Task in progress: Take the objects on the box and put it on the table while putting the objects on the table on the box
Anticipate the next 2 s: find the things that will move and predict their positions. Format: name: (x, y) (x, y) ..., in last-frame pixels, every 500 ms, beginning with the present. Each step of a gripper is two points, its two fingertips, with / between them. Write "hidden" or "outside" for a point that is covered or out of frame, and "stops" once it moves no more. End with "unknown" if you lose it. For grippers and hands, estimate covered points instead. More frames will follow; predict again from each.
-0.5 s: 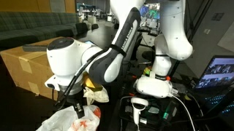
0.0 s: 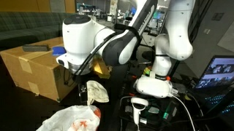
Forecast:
gripper: (81, 87)/(83, 101) (95, 68)/(92, 80) (111, 61)/(106, 70) (123, 58)/(117, 65) (129, 50)/(124, 57)

